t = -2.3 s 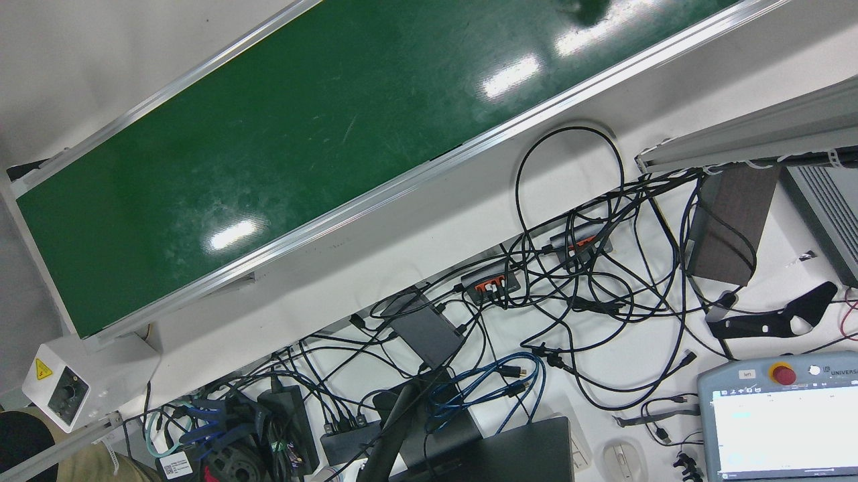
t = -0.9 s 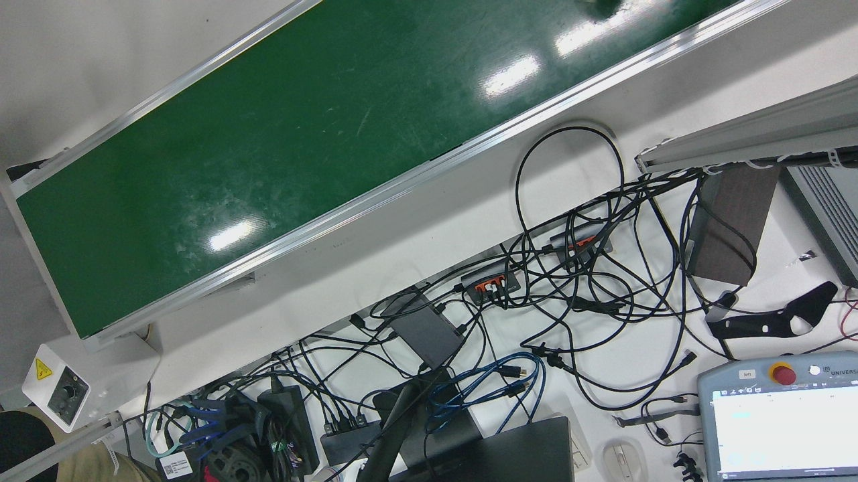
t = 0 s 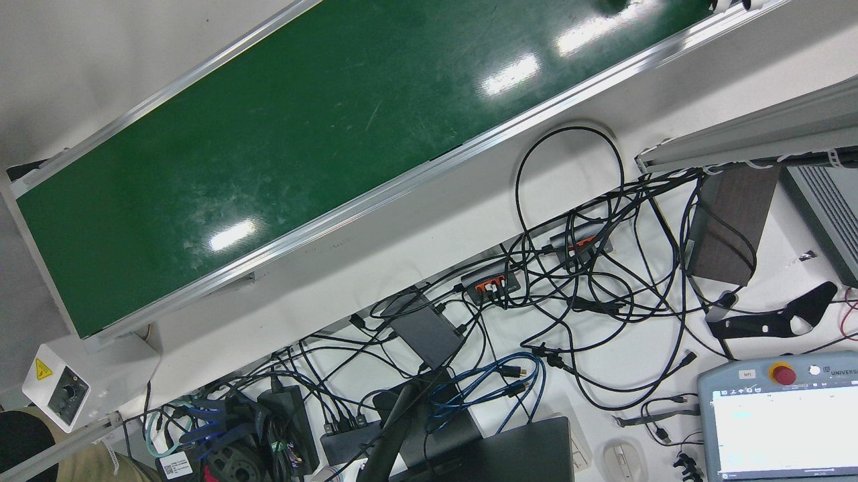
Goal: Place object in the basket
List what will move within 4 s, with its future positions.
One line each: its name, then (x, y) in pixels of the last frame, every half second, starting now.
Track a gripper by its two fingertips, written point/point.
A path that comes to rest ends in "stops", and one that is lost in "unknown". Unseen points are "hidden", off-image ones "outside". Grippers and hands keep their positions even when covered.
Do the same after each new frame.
robot gripper: (716, 8)/(749, 7) (701, 5)/(732, 7) (686, 3)/(715, 7) outside outside outside outside outside outside

